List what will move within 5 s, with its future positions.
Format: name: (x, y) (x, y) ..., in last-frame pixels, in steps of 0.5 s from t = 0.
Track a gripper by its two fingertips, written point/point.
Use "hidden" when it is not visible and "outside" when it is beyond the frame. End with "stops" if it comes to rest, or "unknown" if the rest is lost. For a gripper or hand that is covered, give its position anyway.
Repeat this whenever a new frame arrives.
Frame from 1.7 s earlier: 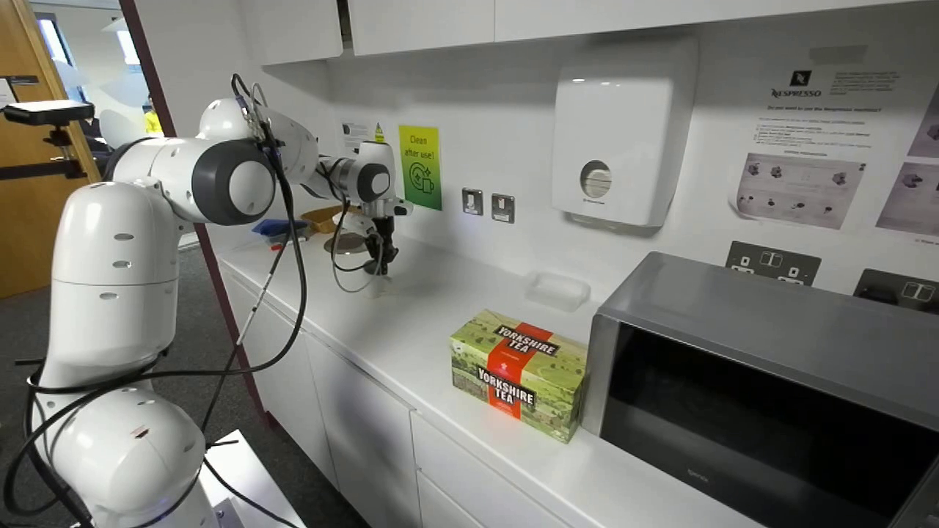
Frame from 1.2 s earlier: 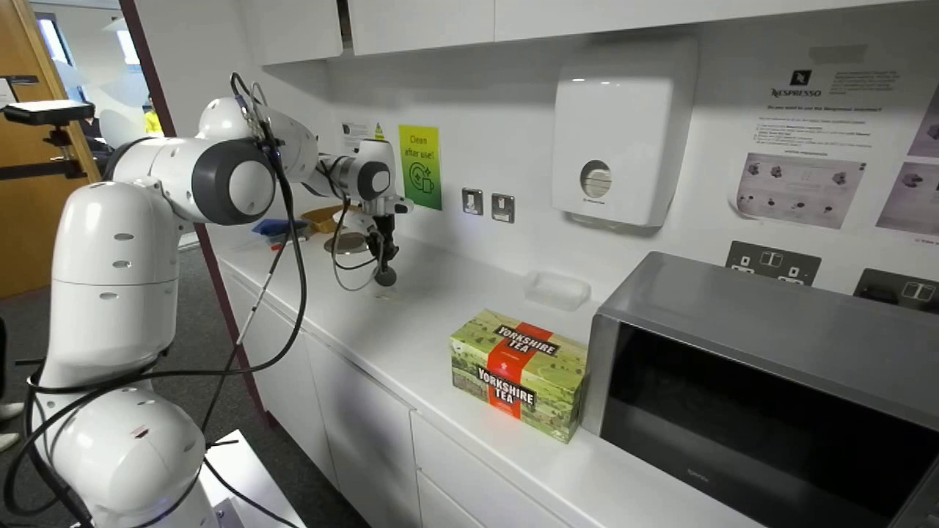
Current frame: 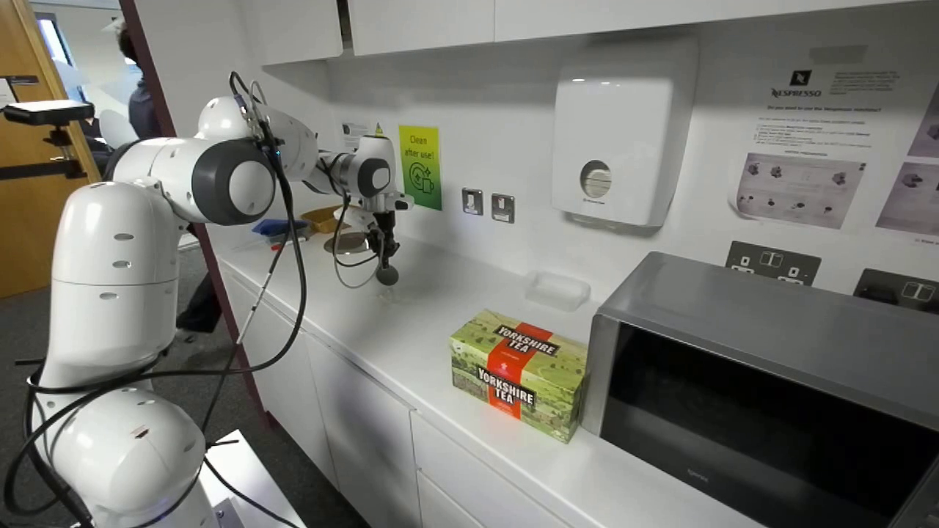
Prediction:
white mug: (386, 277) (385, 274) (387, 277) (407, 288) stops
gripper: (385, 270)/(384, 269) (382, 266)/(382, 265) (381, 264)/(381, 264) (379, 266)/(379, 266) (382, 271)/(380, 270) (390, 268)/(378, 261) (390, 266)/(371, 258) (380, 274)/(361, 266) (379, 275)/(361, 267) (379, 275)/(361, 268) (375, 274)/(353, 261)

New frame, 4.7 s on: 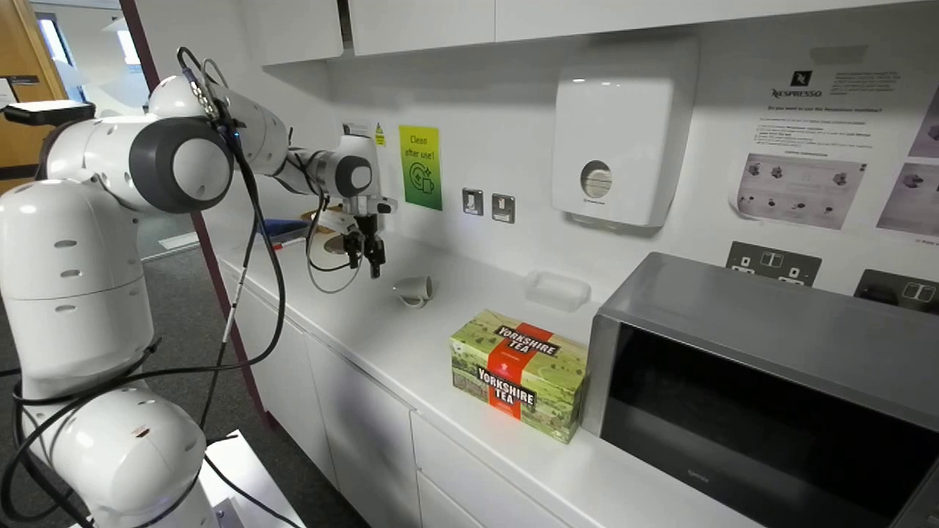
gripper: (375, 278)/(355, 269) (388, 267)/(365, 251) (398, 267)/(374, 249) (401, 271)/(379, 253) (418, 274)/(398, 254) (416, 279)/(392, 259) (424, 266)/(400, 246) (424, 261)/(400, 242) (422, 265)/(397, 246) (430, 271)/(406, 252) (435, 274)/(412, 253)

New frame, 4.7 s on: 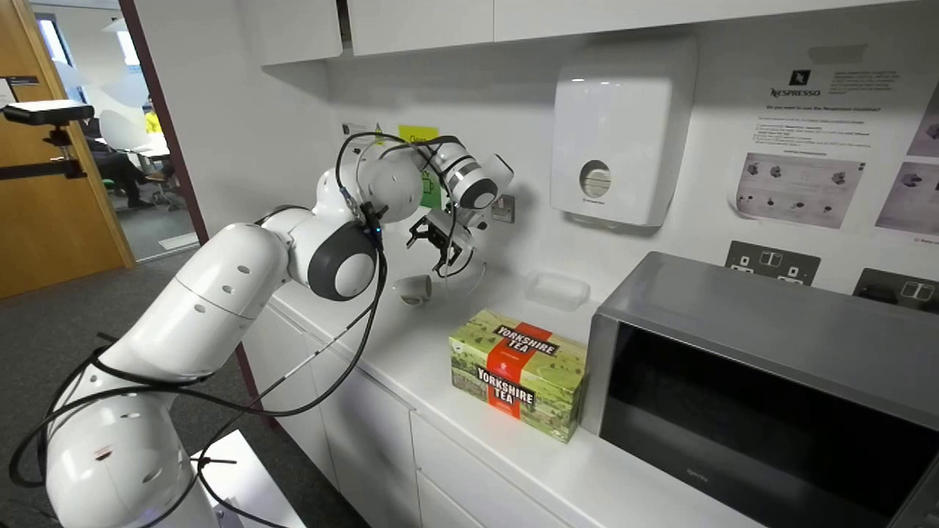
white mug: (412, 289) (412, 289) (412, 289) (412, 289) (412, 289) (412, 288) (412, 287) (411, 285) (413, 282) (417, 278) (422, 273)
gripper: (432, 271)/(408, 251) (436, 276)/(414, 255) (436, 288)/(417, 265) (423, 285)/(406, 262) (416, 284)/(401, 263) (410, 283)/(405, 276) (407, 275)/(405, 273) (407, 275)/(406, 273) (411, 269)/(409, 266) (418, 270)/(416, 268) (420, 263)/(418, 261)

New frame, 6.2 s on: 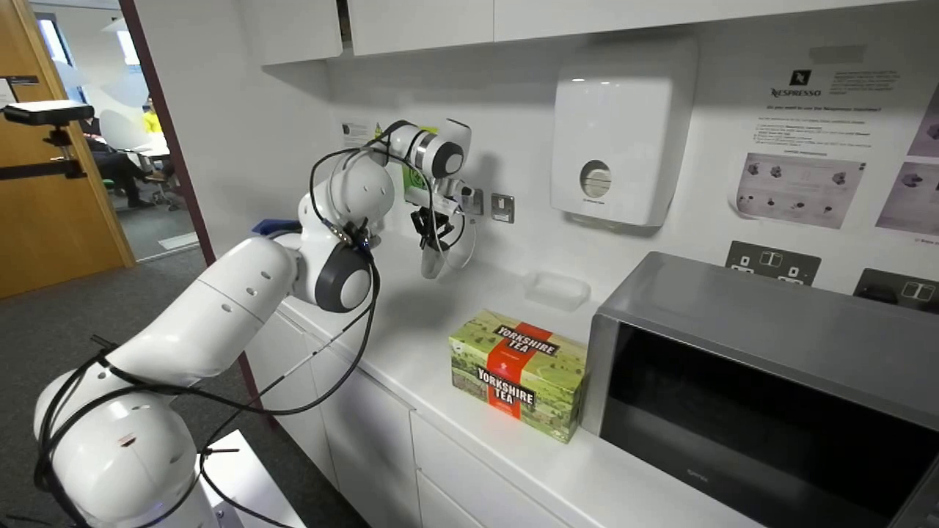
white mug: (433, 261) (435, 259) (442, 258) (461, 265) (481, 272) (494, 285) (498, 286) (503, 285) stops
gripper: (426, 252)/(424, 251) (428, 251)/(425, 250) (433, 247)/(431, 246) (454, 254)/(452, 253) (477, 262)/(475, 261) (486, 274)/(484, 273) (489, 274)/(487, 273) (496, 274)/(494, 273) (503, 271)/(501, 270) (502, 275)/(499, 274) (500, 278)/(499, 277)

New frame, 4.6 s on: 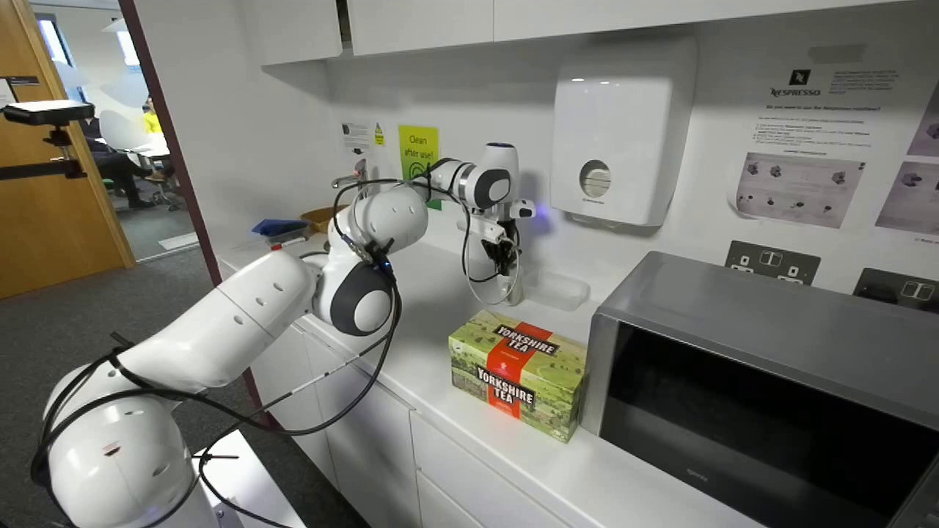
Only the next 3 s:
gripper: (501, 277)/(499, 276) (500, 278)/(498, 277) (501, 279)/(499, 279) (502, 280)/(499, 278) (508, 280)/(492, 272) (506, 269)/(483, 257) (482, 249)/(460, 235)

